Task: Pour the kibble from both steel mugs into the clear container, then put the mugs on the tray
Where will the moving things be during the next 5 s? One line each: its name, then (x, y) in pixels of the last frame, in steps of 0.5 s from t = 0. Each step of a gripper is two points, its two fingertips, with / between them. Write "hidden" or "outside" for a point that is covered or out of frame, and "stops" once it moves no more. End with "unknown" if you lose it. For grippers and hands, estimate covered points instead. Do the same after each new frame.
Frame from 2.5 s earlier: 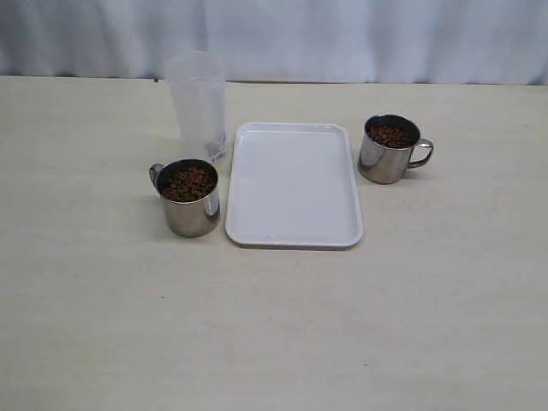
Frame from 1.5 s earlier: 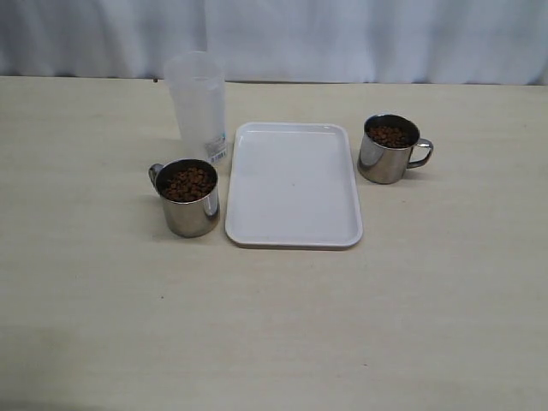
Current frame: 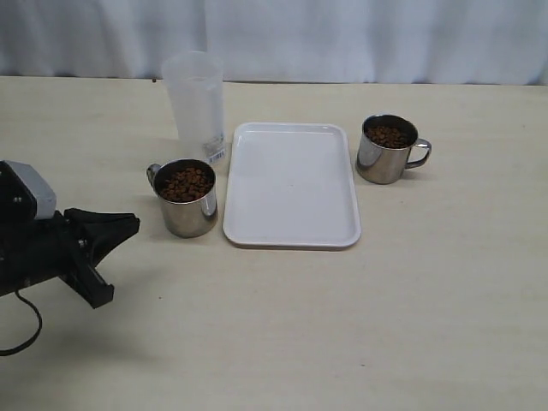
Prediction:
steel mug with handle: (187, 197) (187, 197) (187, 197) (187, 197) (186, 196) (184, 193) (184, 192) (183, 188) (182, 182) stops
robot's left gripper: (137, 224)/(139, 227) (137, 201)/(161, 229) (146, 200)/(169, 230) (150, 193)/(175, 226) (162, 187)/(187, 220) (174, 178)/(198, 210) (174, 176)/(198, 208) (184, 177)/(208, 209) (190, 174)/(214, 206) (193, 166)/(218, 195) (187, 165)/(214, 192)

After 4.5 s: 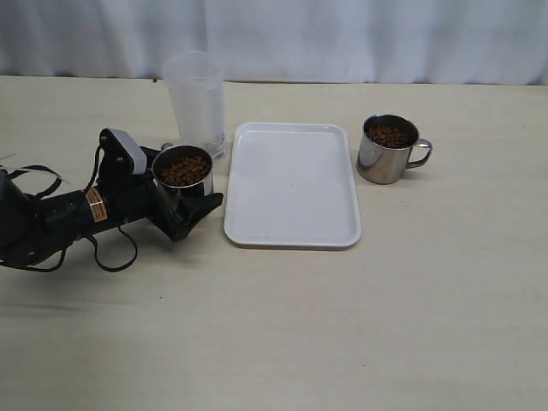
steel mug with handle: (183, 181) (182, 180) (182, 179) (182, 179) (183, 178) (172, 165) (115, 115) (84, 17) (132, 27) (135, 28) (150, 25)
robot's left gripper: (193, 166)/(218, 195) (187, 165)/(214, 192) (189, 169)/(215, 195) (190, 170)/(216, 197) (191, 170)/(214, 193) (184, 151)/(203, 175) (121, 102)/(147, 125) (82, 4)/(114, 37) (126, 6)/(150, 48) (131, 4)/(151, 48) outside/(162, 40)

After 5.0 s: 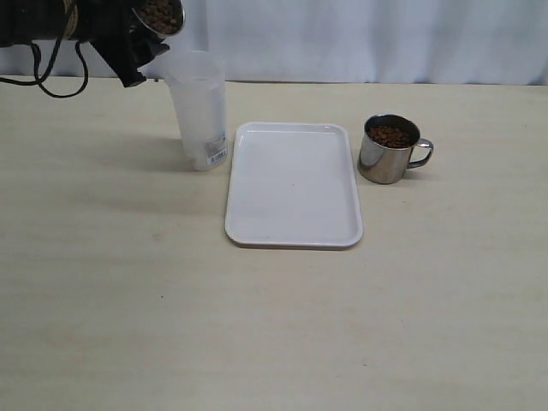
steel mug with handle: (150, 25) (151, 25) (145, 26) (151, 26) (152, 27) (154, 33) (158, 30) stops
robot's left gripper: outside/(162, 40) outside/(162, 40) outside/(151, 42) outside/(152, 39) outside/(151, 39) (149, 4)/(155, 52) outside/(165, 42) outside/(155, 39) outside/(159, 39) outside/(154, 38) outside/(154, 38)

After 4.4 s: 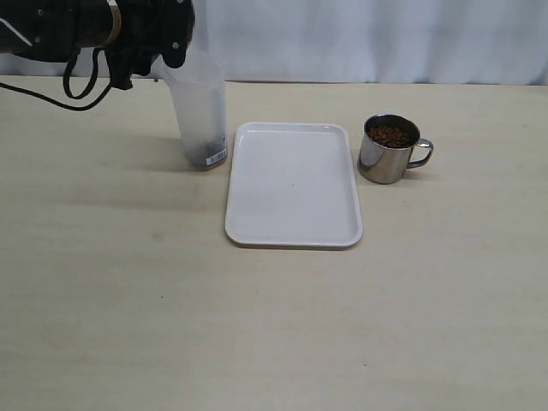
steel mug with handle: (161, 30) (161, 30) (161, 31) (161, 31) (161, 28) (162, 28) (163, 29) (163, 30) (164, 30) (169, 34) (177, 37)
robot's left gripper: outside/(155, 38) outside/(154, 38) outside/(153, 37) outside/(153, 37) outside/(153, 32) outside/(152, 32) outside/(153, 32) outside/(153, 32) outside/(151, 31) outside/(160, 34) outside/(169, 36)

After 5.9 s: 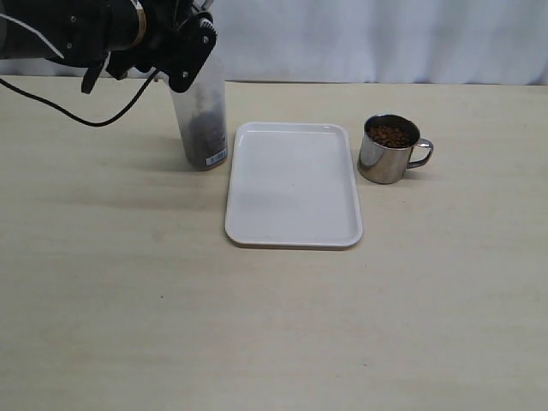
steel mug with handle: (180, 38) (180, 38) (180, 39) (180, 39) (181, 39) (184, 29) (200, 36) (195, 34) (181, 30) (135, 20) (90, 9)
robot's left gripper: outside/(163, 33) outside/(162, 32) outside/(162, 32) outside/(162, 32) outside/(164, 32) outside/(163, 15) outside/(180, 15) outside/(175, 12) outside/(170, 8) outside/(167, 33) outside/(97, 6)

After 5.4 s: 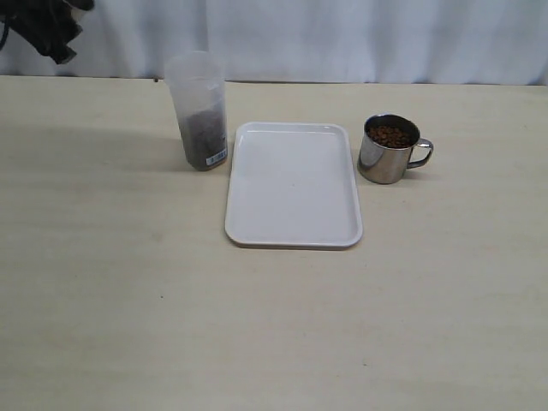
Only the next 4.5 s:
steel mug with handle: (53, 0) (33, 36) (50, 188) (130, 223) (144, 215) (158, 208) (167, 205) (167, 208) stops
robot's left gripper: outside/(72, 28) (22, 25)/(72, 46) (57, 169)/(101, 191) (148, 212)/(173, 240) (173, 204)/(192, 235) (171, 195)/(191, 223) (179, 193)/(197, 220) (179, 195)/(200, 226) (158, 196)/(174, 225) (154, 204)/(167, 231)

